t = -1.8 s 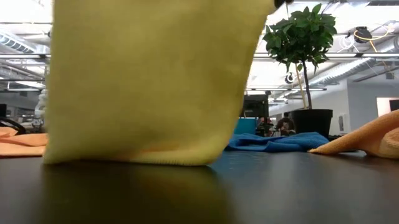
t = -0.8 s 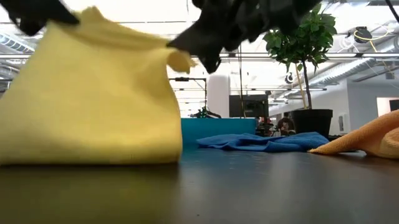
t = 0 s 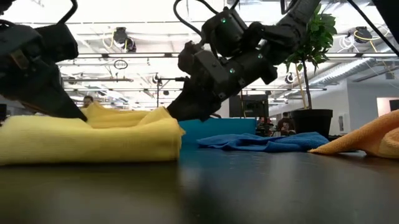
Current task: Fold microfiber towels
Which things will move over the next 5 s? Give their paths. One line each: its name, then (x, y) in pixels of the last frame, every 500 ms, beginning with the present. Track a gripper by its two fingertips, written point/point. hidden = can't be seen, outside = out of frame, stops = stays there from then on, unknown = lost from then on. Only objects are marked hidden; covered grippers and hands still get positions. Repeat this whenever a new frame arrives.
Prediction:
yellow microfiber towel: (92, 137) (97, 142) (97, 143) (97, 143) (97, 143) (97, 143) (97, 143) (98, 145) (103, 145) (117, 135) (125, 129)
left gripper: (88, 121)/(85, 119) (79, 131)/(75, 129) (81, 107)/(65, 111) (84, 83)/(56, 94) (52, 83)/(55, 79) (39, 80)/(86, 88) (68, 124)/(111, 119) (68, 160)/(104, 144) (85, 168)/(104, 154) (113, 141)/(118, 132) (123, 126)/(127, 117)
right gripper: (164, 114)/(166, 111) (153, 126)/(155, 123) (156, 102)/(156, 96) (160, 78)/(157, 70) (173, 101)/(162, 93) (165, 102)/(158, 95) (162, 104)/(157, 98) (162, 106)/(157, 100) (167, 108)/(159, 102) (169, 108)/(161, 98) (172, 118)/(166, 103)

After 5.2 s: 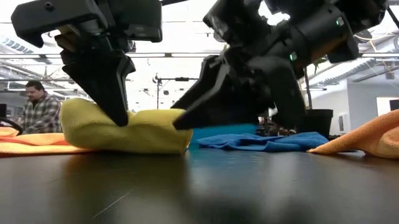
yellow microfiber towel: (126, 129) (123, 129) (122, 131) (120, 119) (118, 107) (115, 95) (121, 83) (136, 68) (171, 67) (195, 75) (206, 90)
left gripper: (123, 126)/(128, 118) (123, 126)/(127, 118) (117, 124)/(131, 119) (123, 106)/(133, 100) (129, 87)/(136, 81) (136, 68)/(138, 62) (140, 46)/(142, 42) (149, 32)/(151, 28) (172, 40)/(174, 38) (185, 58)/(185, 55) (192, 80)/(190, 78)
right gripper: (175, 126)/(170, 109) (163, 146)/(173, 118) (162, 131)/(175, 117) (155, 119)/(166, 108) (147, 107)/(157, 99) (140, 95)/(148, 90) (148, 112)/(156, 107) (166, 86)/(172, 82) (199, 73)/(203, 70) (219, 77)/(222, 74) (229, 85)/(232, 83)

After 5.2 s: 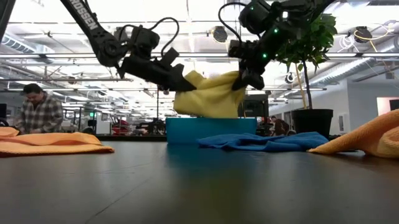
yellow microfiber towel: (209, 97) (211, 103) (211, 109) (212, 117) (212, 118) (211, 118) (209, 121) hidden hidden hidden hidden
left gripper: (196, 89)/(194, 88) (198, 96)/(196, 94) (197, 107)/(195, 106) (195, 115)/(193, 114) (194, 119)/(192, 118) (195, 118)/(193, 117) (190, 115)/(185, 113) (179, 95)/(176, 91) (168, 70)/(168, 64) (152, 52)/(154, 44) (134, 57)/(136, 50)
right gripper: (233, 89)/(236, 87) (235, 98)/(238, 96) (231, 102)/(234, 100) (230, 115)/(233, 113) (228, 115)/(231, 113) (223, 110)/(226, 107) (223, 109)/(227, 106) (225, 99)/(227, 96) (227, 86)/(227, 83) (238, 82)/(238, 79) (270, 121)/(268, 115)

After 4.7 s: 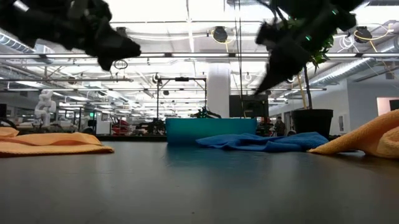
blue microfiber towel: (265, 142) (265, 142) (265, 142) (264, 142) (263, 141) (260, 133) (260, 133) (260, 133) (261, 138) stops
left gripper: (138, 55)/(140, 47) (131, 58)/(133, 51) (138, 62)/(140, 54) (170, 74)/(171, 68) (186, 93)/(189, 88) (204, 123)/(206, 119) (208, 146)/(204, 139) (205, 145)/(204, 140) stops
right gripper: (255, 95)/(257, 91) (279, 138)/(274, 132) (273, 144)/(267, 139) (267, 144)/(264, 140) (261, 133)/(260, 130) (256, 108)/(254, 105) (256, 108)/(254, 105) (256, 108)/(254, 105) (273, 124)/(271, 121) (306, 140)/(298, 133) (315, 143)/(306, 138)

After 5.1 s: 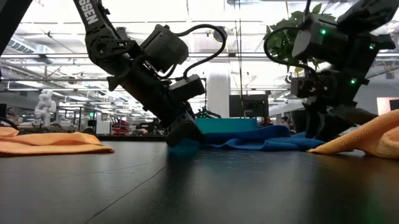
blue microfiber towel: (262, 139) (262, 140) (262, 140) (262, 140) (262, 140) (262, 140) (257, 138) (251, 129) (249, 127) (246, 122) (209, 86)
left gripper: (204, 144)/(204, 141) (204, 144)/(204, 141) (204, 144)/(204, 141) (204, 144)/(204, 141) (204, 144)/(204, 141) (204, 144)/(204, 141) (204, 129)/(204, 126) (205, 104)/(206, 101) (205, 98)/(205, 95) (193, 90)/(194, 88) (173, 62)/(174, 59)
right gripper: (315, 143)/(306, 138) (313, 142)/(307, 138) (311, 142)/(308, 138) (313, 142)/(307, 138) (306, 140)/(299, 136) (285, 134)/(279, 127) (286, 139)/(280, 135) (287, 139)/(283, 134) (291, 138)/(289, 134) (291, 119)/(290, 116) (278, 75)/(276, 72)

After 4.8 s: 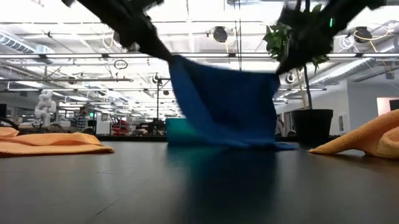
blue microfiber towel: (229, 105) (180, 59) (191, 81) (200, 106) (203, 120) (205, 122) (206, 130) (208, 139) (210, 148) (212, 150) (205, 151)
left gripper: (173, 62)/(174, 59) outside outside (111, 49)/(113, 47) (122, 86)/(125, 84) (114, 96)/(117, 94) (111, 112)/(115, 109) (119, 115)/(124, 113) (128, 119)/(133, 117) (123, 140)/(131, 137) (115, 149)/(122, 144)
right gripper: (278, 75)/(276, 72) outside outside (273, 42)/(270, 39) (273, 77)/(270, 74) (291, 88)/(287, 84) (298, 106)/(294, 101) (287, 113)/(282, 109) (275, 121)/(270, 117) (273, 139)/(267, 135) (265, 145)/(261, 141)

